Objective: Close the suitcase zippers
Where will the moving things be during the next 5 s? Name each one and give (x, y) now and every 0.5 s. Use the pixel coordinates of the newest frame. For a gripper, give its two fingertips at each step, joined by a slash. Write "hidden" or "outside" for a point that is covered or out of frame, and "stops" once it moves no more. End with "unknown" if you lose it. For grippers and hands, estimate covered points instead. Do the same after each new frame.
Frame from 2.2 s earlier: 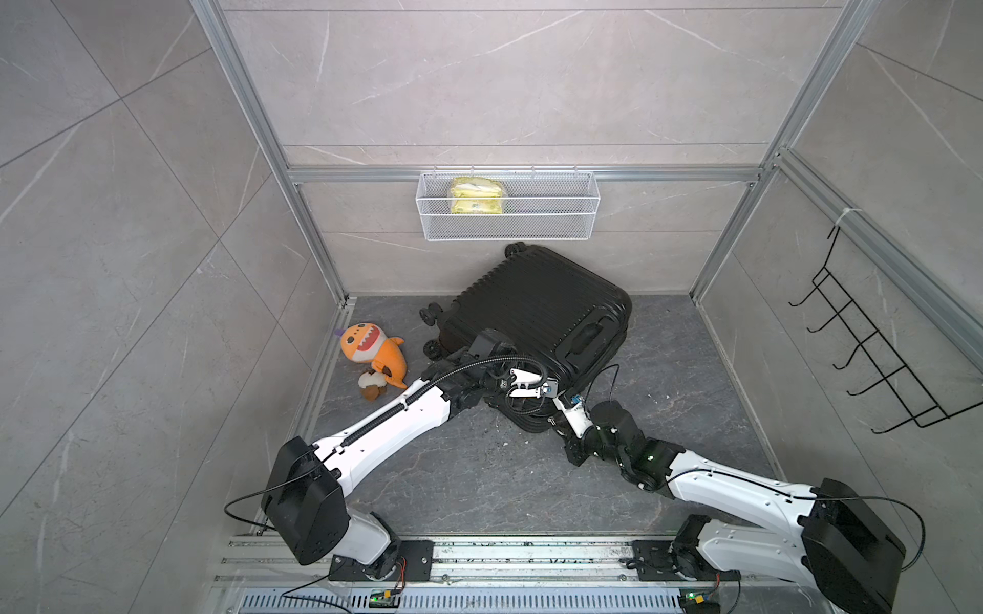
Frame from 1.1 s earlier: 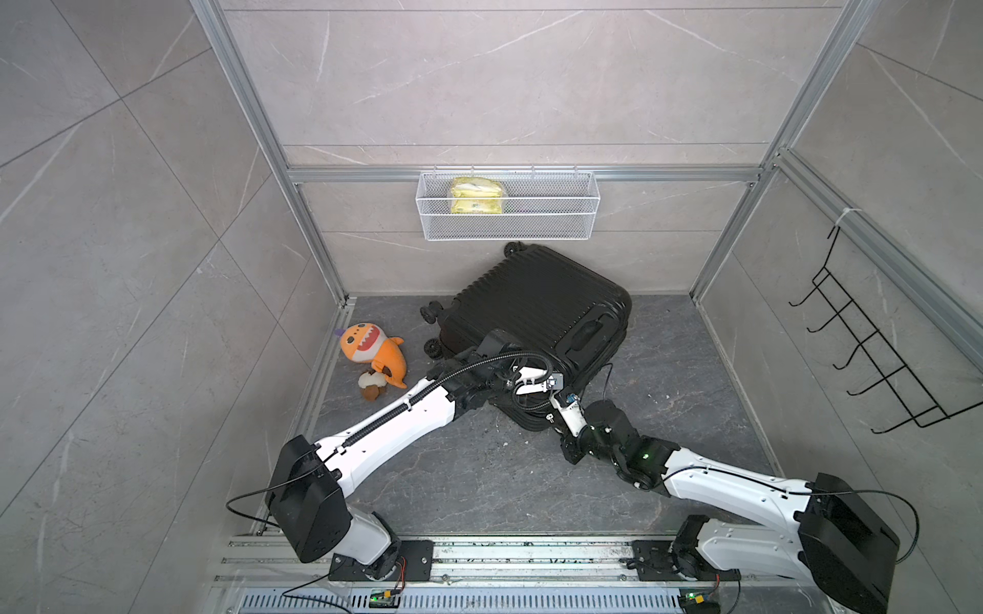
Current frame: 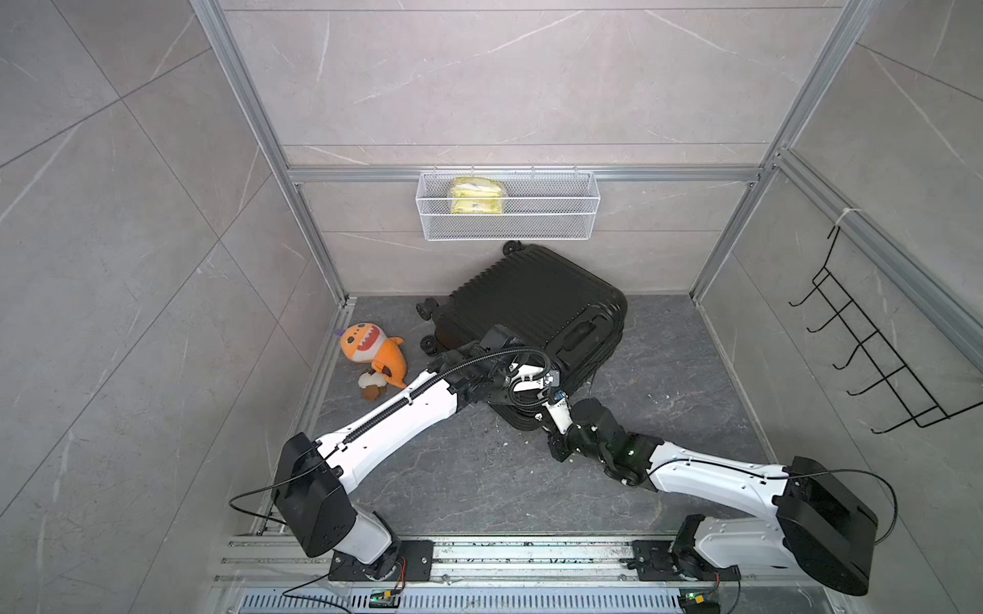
black hard-shell suitcase: (530, 328) (533, 328) (542, 324) (534, 328) (527, 373) (524, 344) stops
left gripper: (545, 390)/(541, 399) (550, 387)/(545, 396) (562, 375)/(559, 384) (558, 379)/(555, 388) (555, 333)/(561, 341) (541, 312)/(550, 318) (566, 307)/(573, 314) (582, 315)/(586, 324) (593, 332)/(593, 341) (602, 345)/(599, 355) (605, 345)/(601, 355)
right gripper: (541, 422)/(545, 418) (545, 421)/(550, 416) (564, 421)/(570, 418) (550, 421)/(555, 416) (515, 474)/(519, 468) (564, 431)/(568, 427) (564, 431)/(568, 427) (561, 432)/(566, 428) stops

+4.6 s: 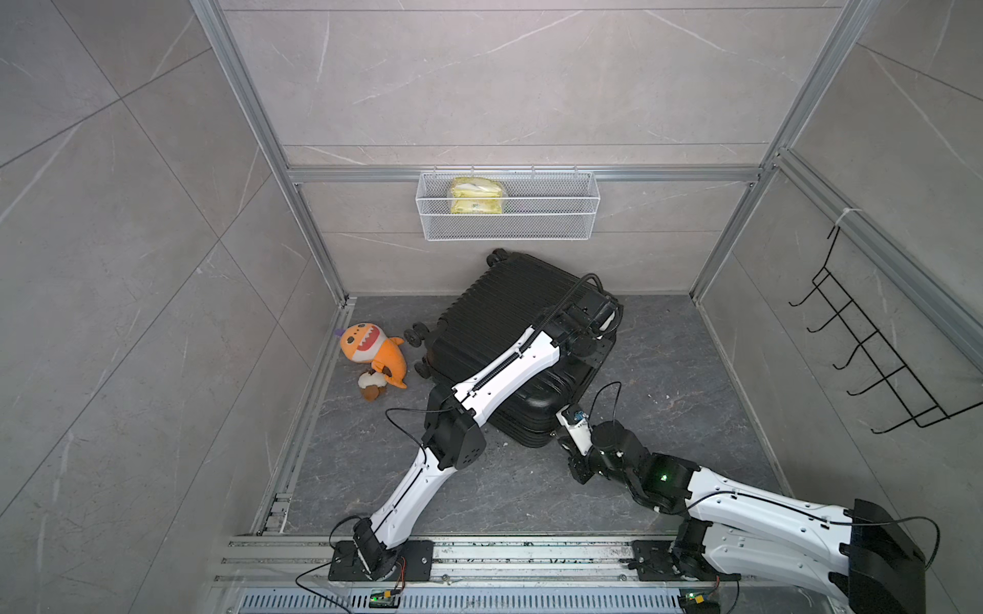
left gripper: (602, 345)/(599, 355) (605, 345)/(602, 355) (605, 345)/(602, 355) (600, 342)/(597, 351) (597, 341)/(594, 350) (595, 338)/(592, 348) (592, 336)/(589, 345) (589, 334)/(586, 343) (585, 331)/(582, 340) stops
right gripper: (556, 437)/(561, 433) (562, 441)/(567, 436) (561, 441)/(565, 436) (552, 437)/(556, 433) (549, 436)/(554, 431) (555, 438)/(559, 434) (551, 437)/(556, 433) (545, 435)/(550, 430) (540, 432)/(544, 427) (535, 429)/(540, 425) (532, 427)/(537, 422)

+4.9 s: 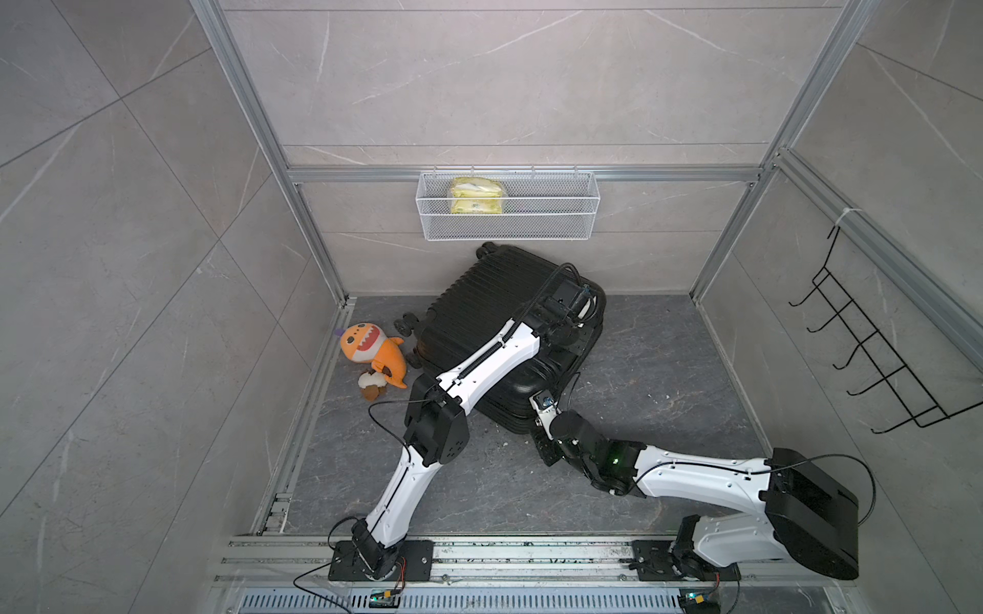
right gripper: (531, 427)/(536, 422) (536, 428)/(540, 423) (540, 429)/(544, 424) (538, 429)/(543, 424) (535, 428)/(539, 424) (543, 431)/(548, 426) (551, 430)/(556, 426) (541, 431)/(545, 426) (530, 429)/(535, 424) stops

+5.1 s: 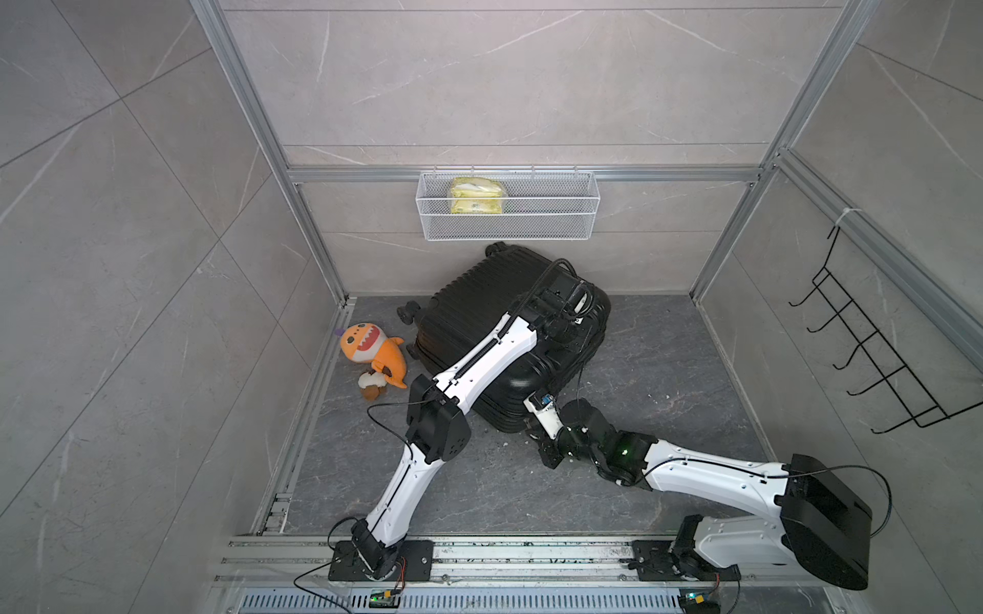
black hard-shell suitcase: (513, 335) (524, 347) (538, 343) (545, 336) (547, 332) (545, 332) (542, 332) (534, 335) (534, 332) (534, 333) (518, 328)
left gripper: (582, 324)/(579, 333) (599, 336)/(596, 345) (526, 320)/(533, 326) (468, 343)/(474, 349) (460, 356)/(461, 364) (467, 353)/(467, 361) (466, 351)/(466, 358) (461, 348)/(461, 356) (461, 347)/(462, 355) (486, 373)/(491, 380) (508, 382)/(515, 388)
right gripper: (524, 425)/(528, 421) (547, 444)/(551, 439) (583, 432)/(588, 427) (608, 409)/(613, 404) (615, 398)/(620, 393) (613, 398)/(618, 394) (609, 403)/(614, 398) (600, 414)/(604, 409) (585, 411)/(590, 407) (557, 409)/(562, 404) (527, 412)/(532, 408)

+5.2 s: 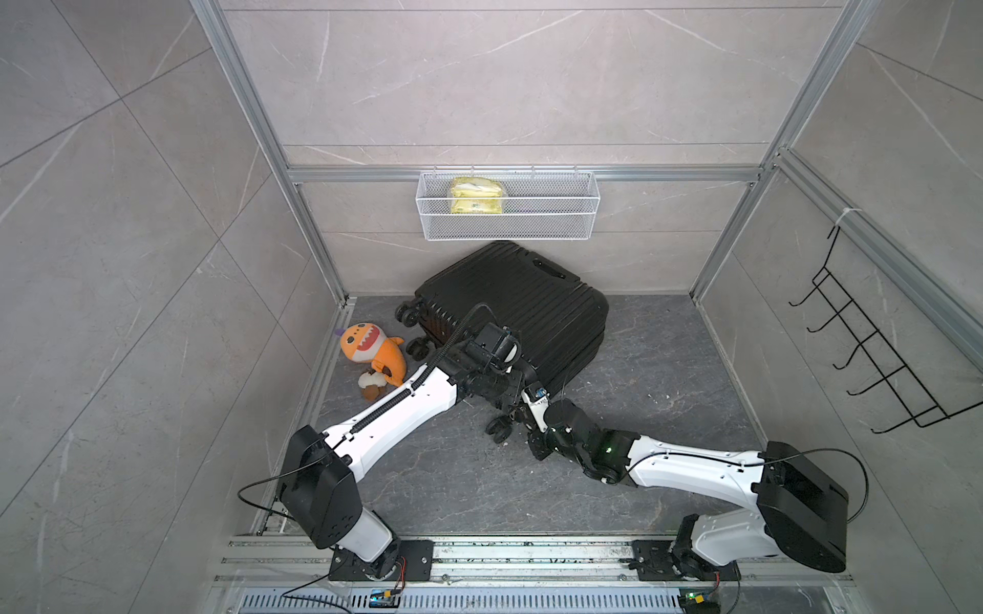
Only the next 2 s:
left gripper: (515, 381)/(521, 387) (498, 353)/(498, 378) (417, 377)/(433, 382) (393, 389)/(416, 392) (396, 391)/(420, 394)
right gripper: (518, 414)/(522, 410) (578, 399)/(591, 396) (628, 385)/(642, 382) (640, 387)/(654, 385) (633, 381)/(647, 381)

